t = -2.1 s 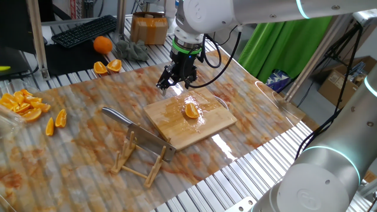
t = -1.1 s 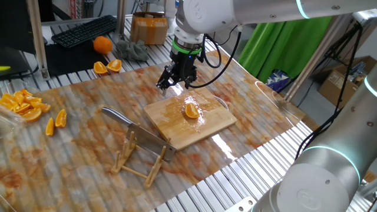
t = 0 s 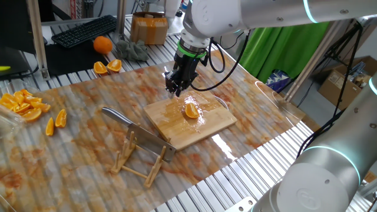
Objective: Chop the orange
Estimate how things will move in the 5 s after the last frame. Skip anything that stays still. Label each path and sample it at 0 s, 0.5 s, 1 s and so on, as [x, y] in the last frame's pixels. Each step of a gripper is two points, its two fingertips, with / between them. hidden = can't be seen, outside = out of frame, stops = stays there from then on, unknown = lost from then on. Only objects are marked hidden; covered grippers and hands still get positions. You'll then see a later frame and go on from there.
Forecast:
gripper: [169, 98]/[178, 95] [170, 102]/[170, 102] [163, 110]/[163, 110] [156, 119]/[156, 119] [151, 128]/[151, 128] [148, 133]/[148, 132] [146, 134]/[153, 131] [142, 137]/[155, 129] [139, 137]/[157, 127] [141, 137]/[157, 128] [142, 136]/[156, 129]

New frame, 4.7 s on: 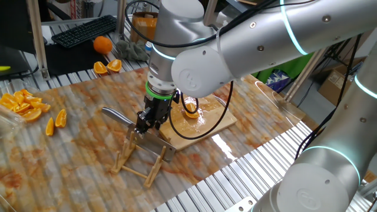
gripper: [141, 137]/[158, 127] [142, 136]/[156, 129] [142, 136]/[156, 129] [140, 136]/[158, 128] [140, 136]/[159, 128] [137, 138]/[155, 129] [134, 141]/[152, 132] [135, 142]/[153, 133] [141, 146]/[158, 136] [136, 148]/[154, 138] [134, 149]/[152, 140]

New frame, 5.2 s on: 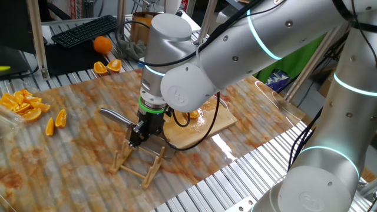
steel cleaver knife: [140, 135] [138, 136] [142, 137] [143, 136] [142, 135] [141, 132] [142, 131] [144, 127] [146, 128] [148, 131] [150, 134]
gripper: [135, 150]/[152, 140] [139, 149]/[148, 144] [143, 147]/[144, 146] [144, 144]/[144, 144] [143, 140]/[144, 140] [142, 140]/[142, 140] [143, 137]/[143, 137] [144, 133]/[144, 133] [145, 129]/[145, 129] [147, 133]/[148, 133] [151, 139]/[151, 139]

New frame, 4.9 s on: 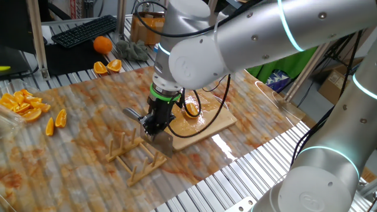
steel cleaver knife: [150, 134] [150, 137] [150, 139] [150, 140] [150, 140] [149, 140] stops
gripper: [151, 139]/[151, 139] [151, 145]/[151, 145] [150, 147]/[150, 147] [150, 148]/[150, 147] [149, 148]/[150, 147] [149, 148]/[150, 147] [147, 148]/[151, 147] [144, 146]/[149, 144] [140, 143]/[145, 141] [140, 140]/[145, 138] [140, 139]/[145, 138]

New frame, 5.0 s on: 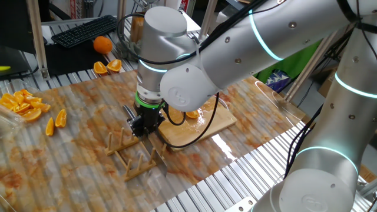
steel cleaver knife: [147, 142] [147, 143] [147, 143] [150, 140] [154, 131] [161, 120] [169, 110] [178, 100] [181, 95] [184, 90] [187, 85]
gripper: [140, 139]/[145, 138] [142, 139]/[142, 139] [143, 139]/[143, 139] [144, 137]/[144, 137] [149, 128]/[149, 128] [154, 118]/[154, 118] [163, 105]/[163, 105] [171, 95]/[171, 95] [175, 88]/[175, 88] [180, 82]/[180, 82] [182, 81]/[183, 81]

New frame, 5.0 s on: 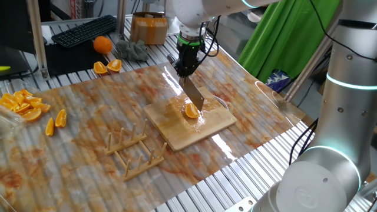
steel cleaver knife: [187, 85] [187, 85] [187, 85] [190, 83] [190, 82] [189, 81] [190, 84] [192, 88] [194, 92] [196, 97] [196, 99]
gripper: [182, 81]/[183, 81] [183, 82]/[183, 82] [183, 81]/[184, 81] [186, 79]/[186, 79] [185, 79]/[186, 79] [185, 79]/[186, 78] [186, 79]/[186, 79] [192, 85]/[192, 85] [194, 90]/[194, 90] [194, 92]/[194, 92] [192, 94]/[193, 94]

